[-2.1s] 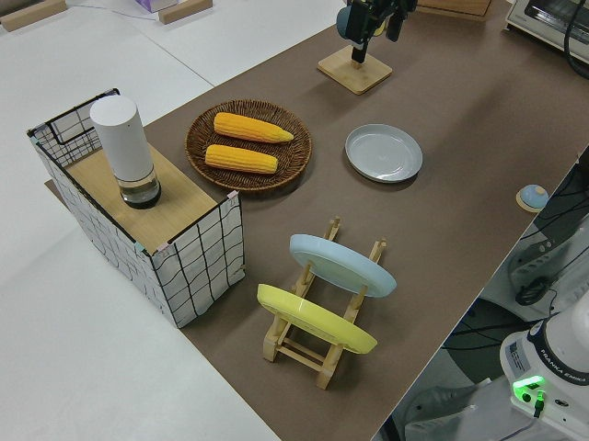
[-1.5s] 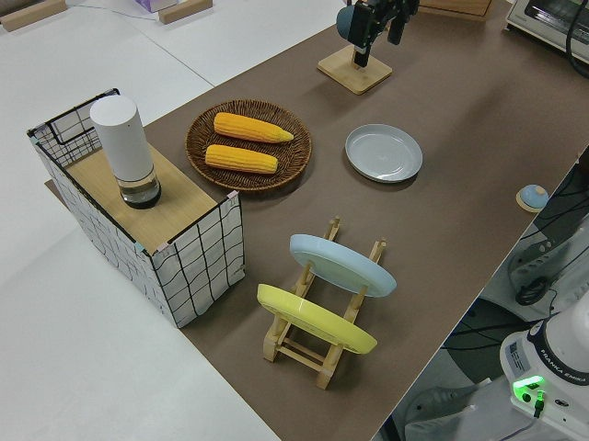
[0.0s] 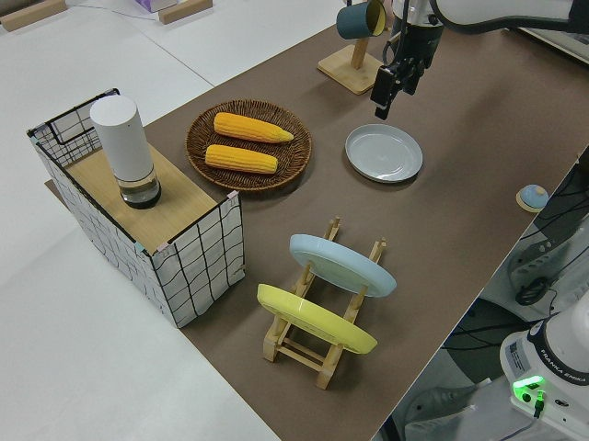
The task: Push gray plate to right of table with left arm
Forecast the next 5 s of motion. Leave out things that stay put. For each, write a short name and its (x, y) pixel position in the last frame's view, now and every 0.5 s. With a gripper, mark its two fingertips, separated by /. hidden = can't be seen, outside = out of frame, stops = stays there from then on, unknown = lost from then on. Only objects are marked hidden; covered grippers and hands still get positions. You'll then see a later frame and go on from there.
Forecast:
gray plate: (384, 152) (384, 152) (384, 152) (384, 152) (384, 152) (384, 152) (384, 152) (384, 152) (385, 152) (396, 147) (411, 139)
black robot gripper: (381, 117)/(409, 92) (378, 135)/(403, 110) (375, 150)/(399, 125) (372, 164)/(395, 138) (369, 178)/(391, 152) (367, 185)/(389, 159) (367, 189)/(387, 164) (369, 185)/(382, 169) (371, 181)/(378, 173) (382, 173)/(387, 168) (396, 164)/(401, 159)

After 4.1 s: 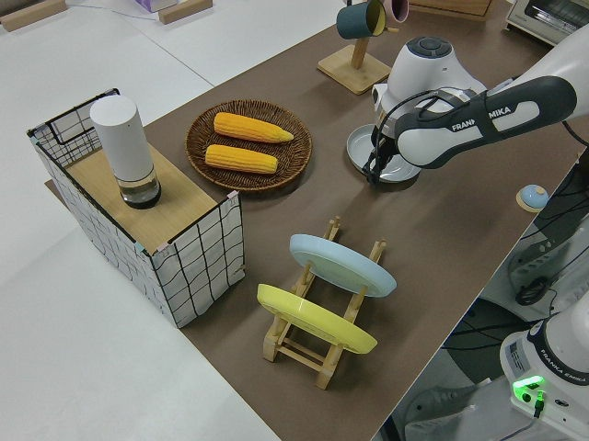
gray plate: (385, 152) (400, 145) (415, 137) (431, 129) (448, 113) (465, 98) (476, 88) (486, 80) stops
black robot gripper: (372, 180)/(376, 175) (386, 171)/(391, 165) (400, 161)/(405, 156) (415, 151)/(419, 147) (434, 134)/(438, 130) (453, 118)/(456, 113) (466, 107)/(470, 103) (476, 100)/(481, 94) (473, 101)/(482, 91) (469, 103)/(483, 88) (463, 105)/(480, 86)

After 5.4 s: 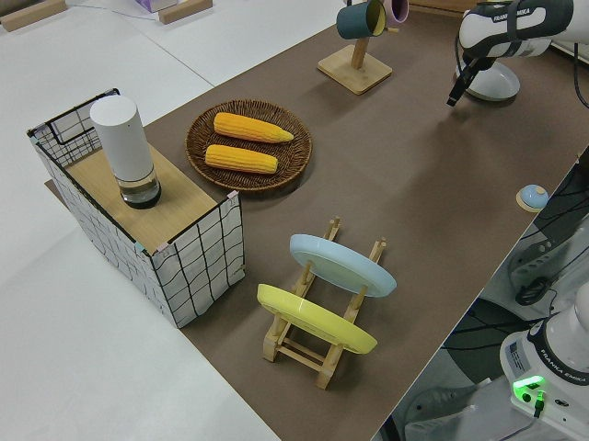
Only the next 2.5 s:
black robot gripper: (451, 105)/(469, 84) (421, 108)/(443, 87) (391, 112)/(416, 90) (371, 105)/(399, 84) (360, 88)/(391, 67) (357, 76)/(389, 55)

